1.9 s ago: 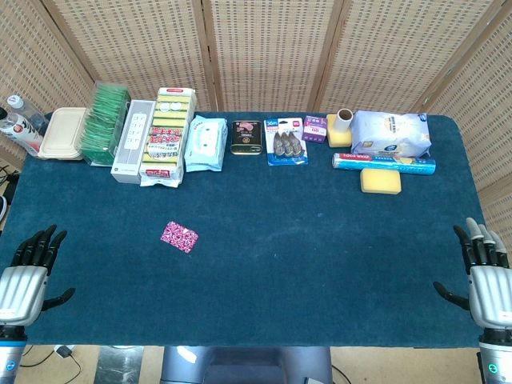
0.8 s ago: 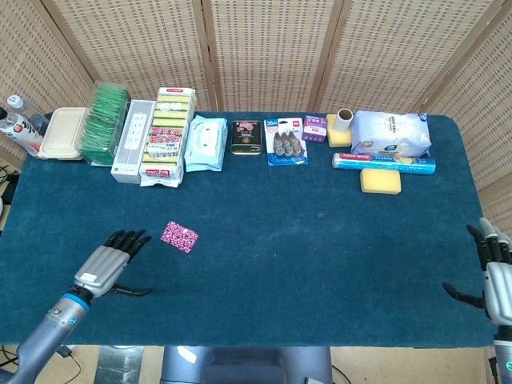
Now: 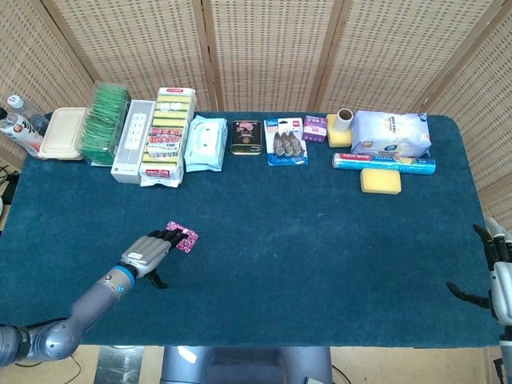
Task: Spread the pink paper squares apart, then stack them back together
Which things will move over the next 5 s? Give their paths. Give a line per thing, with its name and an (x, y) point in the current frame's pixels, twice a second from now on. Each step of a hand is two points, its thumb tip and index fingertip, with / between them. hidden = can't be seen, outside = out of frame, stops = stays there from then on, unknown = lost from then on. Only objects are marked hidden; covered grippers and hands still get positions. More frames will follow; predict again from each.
pink patterned paper card: (179, 237) (179, 237) (184, 248) (195, 267) (200, 274) stops
pink patterned paper card: (179, 237) (179, 237) (180, 238) (180, 239) (180, 239) (180, 239) (178, 241) (166, 248) (155, 257) (149, 262) (149, 262)
left robot hand: (166, 286)/(189, 235) (173, 285)/(193, 236) (176, 298)/(198, 249) (179, 322)/(209, 273) (184, 319)/(215, 270) (172, 293)/(195, 242) (166, 293)/(186, 243) (147, 304)/(169, 254) (136, 306)/(160, 254) (145, 283)/(166, 233) (169, 251)/(183, 210)

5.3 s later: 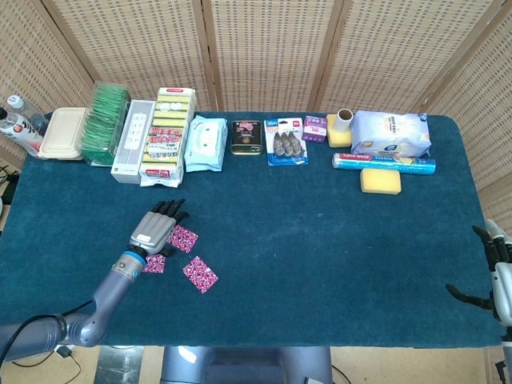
pink patterned paper card: (180, 238) (180, 238) (180, 238) (181, 238) (185, 244) (198, 266) (201, 270) stops
left robot hand: (174, 250)/(188, 214) (176, 251)/(189, 218) (175, 252)/(188, 220) (176, 253)/(187, 223) (178, 257)/(190, 229) (190, 276)/(206, 252) (193, 280)/(209, 257) (194, 284)/(211, 261) (195, 285)/(211, 261) (193, 284)/(211, 258) (183, 281)/(199, 251)

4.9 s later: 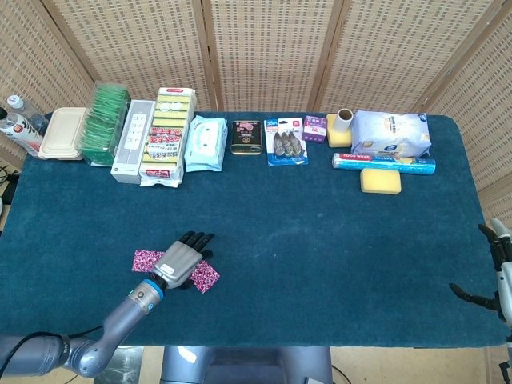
pink patterned paper card: (149, 262) (149, 262) (149, 262) (149, 262) (149, 262) (149, 262) (147, 262) (160, 261) (187, 269) (199, 273) (201, 274)
left robot hand: (193, 283)/(212, 255) (155, 274)/(164, 240) (155, 275)/(162, 242) (150, 277)/(156, 244) (148, 276)/(153, 243) (149, 275)/(154, 244) (148, 274)/(151, 248) (159, 274)/(165, 248) (177, 278)/(192, 253) (185, 280)/(205, 256) (189, 281)/(208, 259)

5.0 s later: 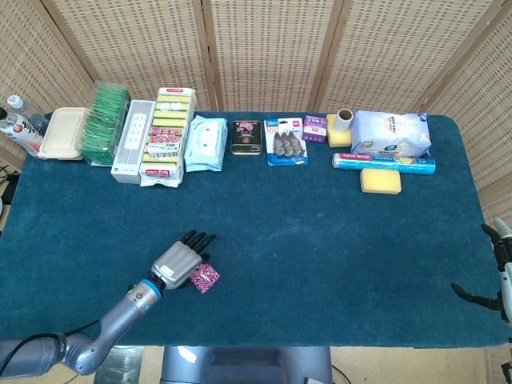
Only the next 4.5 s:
left robot hand: (189, 282)/(208, 259) (190, 281)/(210, 258) (188, 276)/(208, 251) (184, 270)/(205, 241) (181, 255)/(200, 223) (184, 252)/(202, 221) (190, 254)/(208, 224) (192, 255)/(211, 224) (165, 260)/(180, 218) (126, 270)/(134, 215)

